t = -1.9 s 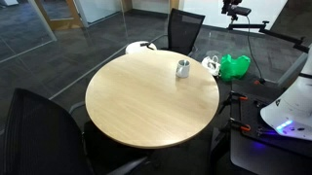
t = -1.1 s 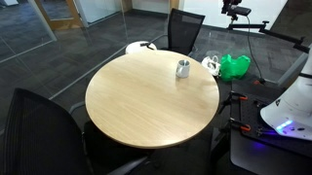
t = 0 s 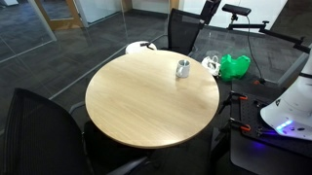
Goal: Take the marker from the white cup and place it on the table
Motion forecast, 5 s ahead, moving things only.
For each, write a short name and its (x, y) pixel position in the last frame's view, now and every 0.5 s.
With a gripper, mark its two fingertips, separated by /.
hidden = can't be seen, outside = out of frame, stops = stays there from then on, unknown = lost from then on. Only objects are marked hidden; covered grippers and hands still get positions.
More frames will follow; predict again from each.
gripper: (205, 24)/(200, 28) (198, 31)/(188, 35) (200, 30)/(190, 33) (206, 31)/(192, 34) (204, 39)/(189, 40) (201, 45)/(186, 44) (199, 44)/(184, 44) (197, 47)/(183, 47) (197, 48)/(183, 47) (195, 52)/(184, 51) (194, 54)/(185, 53)

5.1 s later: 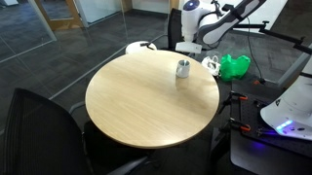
gripper: (193, 55)/(184, 54) (192, 57)/(184, 56) (191, 57)/(183, 56) (190, 58)/(182, 57) (189, 60)/(182, 59) (188, 61)/(181, 61) (187, 62)/(181, 62) (187, 63)/(181, 63) (185, 63)/(183, 63) (184, 62)/(182, 62) (184, 56)/(181, 56)

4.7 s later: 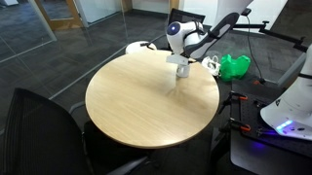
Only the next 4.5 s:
green-capped marker: hidden (182, 57) (178, 61) (174, 66) (171, 78) (169, 88) (171, 93) (171, 98) (170, 101) (170, 101)
gripper: (183, 60)/(181, 60) (185, 52)/(182, 51) (184, 48)/(181, 47) (176, 57)/(173, 57) (171, 71)/(168, 71) (168, 80)/(164, 81) (168, 86)/(165, 88) (168, 92)/(166, 94) (170, 92)/(164, 96) (169, 85)/(158, 92)

